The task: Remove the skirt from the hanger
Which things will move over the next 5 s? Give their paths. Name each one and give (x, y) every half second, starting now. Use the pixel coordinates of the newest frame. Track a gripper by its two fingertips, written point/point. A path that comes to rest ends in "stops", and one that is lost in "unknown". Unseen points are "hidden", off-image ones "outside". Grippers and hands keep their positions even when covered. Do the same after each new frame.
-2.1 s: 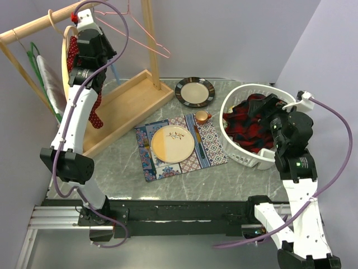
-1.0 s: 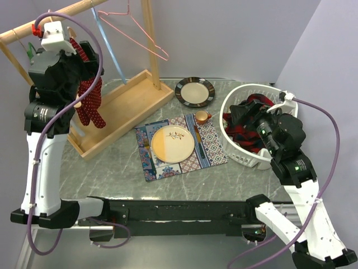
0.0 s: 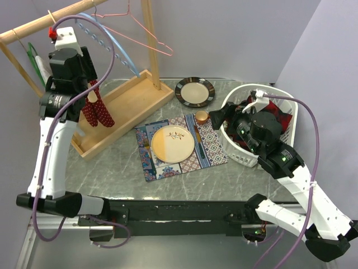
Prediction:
red polka-dot skirt: (92, 88) (91, 86) (90, 88) (91, 86) (92, 79) (86, 88) (102, 118) (118, 134) (118, 134) (121, 132) (130, 129)
beige hanger: (76, 55) (74, 55) (73, 56) (73, 55) (73, 49) (67, 61) (82, 91) (103, 105) stops
robot's left gripper: (71, 69)/(86, 66) (77, 67)/(81, 66) (72, 60)/(77, 59) (69, 55)/(74, 54) (69, 51)/(74, 50) (62, 66)/(68, 66) (72, 98)/(77, 97) (89, 116)/(93, 117) (92, 120)/(96, 121) (87, 118)/(91, 118) (88, 117)/(92, 116)
robot's right gripper: (210, 112)/(230, 113) (208, 113)/(227, 114) (203, 114)/(223, 114) (204, 115)/(224, 115) (205, 114)/(225, 114) (206, 115)/(226, 114) (177, 136)/(195, 127) (118, 168)/(134, 151) (90, 164)/(105, 152) (113, 153)/(113, 153) (133, 143)/(133, 143)

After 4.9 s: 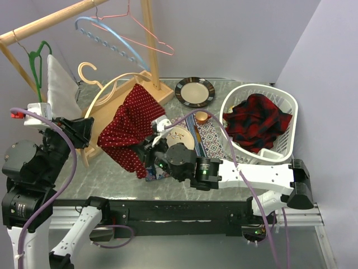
red polka-dot skirt: (131, 129) (126, 129) (130, 127) (164, 108) (258, 103) (283, 95) (257, 99) (244, 105) (247, 109) (247, 110) (250, 115)
beige hanger: (105, 105) (105, 105) (105, 105) (103, 103) (99, 96) (96, 92) (97, 92) (98, 92) (98, 91) (102, 90) (101, 89)
light blue hanger: (111, 40) (103, 39) (107, 37) (106, 39) stops
robot's left gripper: (87, 117)/(91, 116) (86, 115)/(90, 115) (86, 114)/(90, 113) (82, 113)/(86, 112) (77, 111)/(81, 110) (73, 109)/(78, 109) (73, 108)/(78, 108) (76, 108)/(80, 108) (76, 108)/(80, 107) (80, 107)/(84, 107) (79, 105)/(83, 105)
robot's right gripper: (132, 144)/(132, 144) (134, 145)/(134, 145) (149, 133)/(149, 133) (220, 93)/(220, 93) (282, 41)/(282, 41) (301, 34)/(301, 34) (273, 51)/(273, 51) (274, 113)/(274, 113) (273, 118)/(281, 127) (267, 96)/(272, 99) (249, 109)/(252, 110)

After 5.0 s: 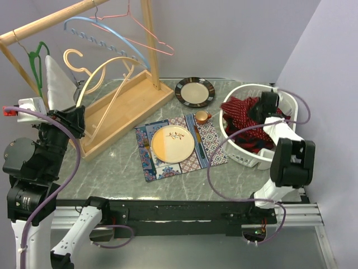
beige hanger: (101, 89) (99, 88) (99, 87) (93, 79) (79, 76) (63, 76) (69, 74) (69, 71) (65, 59) (61, 59) (76, 51)
robot's left gripper: (79, 105)/(83, 105) (77, 104)/(81, 104) (79, 102)/(83, 101) (79, 86)/(83, 85) (67, 81)/(72, 79) (58, 78)/(63, 76) (66, 83)/(70, 82) (62, 83)/(67, 83) (57, 69)/(62, 68) (56, 64)/(61, 63) (73, 63)/(77, 62)
robot's right gripper: (249, 112)/(252, 114) (257, 112)/(261, 116) (235, 105)/(240, 108) (236, 124)/(242, 128) (239, 105)/(257, 115) (233, 97)/(252, 105) (232, 96)/(251, 104) (231, 96)/(250, 105) (228, 100)/(246, 108) (225, 100)/(243, 106) (224, 101)/(242, 107)

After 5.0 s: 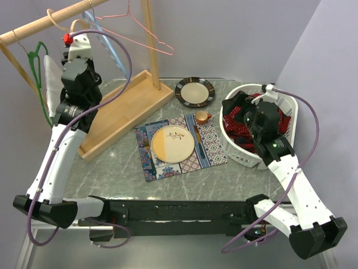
beige hanger: (78, 50) (81, 45) (77, 43) (78, 49) (81, 52) (75, 51) (81, 53) (82, 52) (82, 50) (84, 47) (81, 52)
white skirt: (60, 94) (60, 95) (61, 97) (62, 98) (61, 98) (62, 97) (62, 96) (64, 95) (66, 95) (74, 93) (80, 91)
green hanger: (41, 78) (42, 78) (43, 80) (43, 79) (44, 79) (44, 79) (45, 78) (48, 76) (50, 73) (53, 70) (56, 64)
robot's left gripper: (74, 63)/(79, 62) (93, 66)/(113, 66) (63, 79)/(90, 74) (46, 94)/(68, 85) (53, 100)/(62, 96) (54, 93)/(54, 93) (52, 92)/(56, 90) (57, 96)/(57, 96) (57, 84)/(57, 84) stops
robot's right gripper: (224, 101)/(242, 107) (223, 103)/(241, 109) (220, 101)/(237, 107) (215, 101)/(231, 106) (215, 101)/(232, 106) (214, 102)/(231, 106) (213, 103)/(230, 107) (214, 103)/(231, 106) (214, 103)/(232, 107) (213, 105)/(230, 108) (206, 109)/(224, 111)

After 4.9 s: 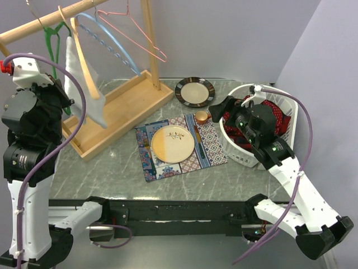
beige hanger: (82, 52) (78, 53) (83, 49) (89, 45) (85, 47) (66, 41) (90, 47) (83, 45) (85, 45) (88, 46) (87, 50)
white skirt: (82, 87) (77, 105) (94, 112) (101, 117) (101, 118) (195, 130) (239, 112) (263, 109) (259, 122) (253, 130) (249, 127)
green hanger: (57, 61) (55, 80) (71, 94) (78, 101) (72, 103) (60, 99) (55, 94) (55, 88) (51, 87) (53, 86) (53, 82)
robot's left gripper: (58, 79)/(58, 79) (51, 103)/(51, 103) (62, 121)/(62, 121) (64, 127)/(64, 127) (58, 128)/(58, 128) (56, 122)/(56, 122) (51, 119)/(51, 119) (47, 117)/(47, 117) (49, 112)/(49, 112) (54, 111)/(54, 111) (54, 101)/(54, 101)
robot's right gripper: (210, 107)/(228, 110) (167, 132)/(180, 124) (95, 163)/(110, 146) (92, 150)/(96, 147) (127, 141)/(127, 141) (214, 99)/(214, 99) (256, 66)/(256, 66) (278, 66)/(278, 66) (267, 90)/(267, 90) (260, 98)/(260, 98) (248, 98)/(248, 98)

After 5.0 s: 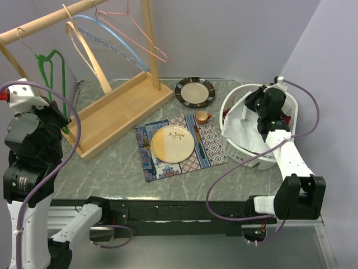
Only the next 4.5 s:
white skirt: (249, 126) (256, 128) (252, 128) (251, 126) (251, 126) stops
green hanger: (53, 81) (53, 80) (57, 79) (53, 69) (53, 68) (57, 65) (63, 62) stops
robot's left gripper: (54, 101)/(54, 101) (53, 99)/(53, 99) (56, 94)/(56, 94) (56, 84)/(56, 84) (53, 82)/(53, 82) (67, 81)/(67, 81) (66, 88)/(80, 83) (73, 88)/(98, 85) (126, 110)/(140, 118) (129, 114)/(141, 125)
robot's right gripper: (248, 96)/(248, 96) (271, 102)/(273, 104) (268, 105)/(283, 119) (266, 98)/(283, 110) (259, 96)/(275, 107) (262, 95)/(279, 106) (254, 98)/(271, 107) (228, 107)/(244, 110) (236, 120)/(252, 121) (231, 124)/(246, 125)

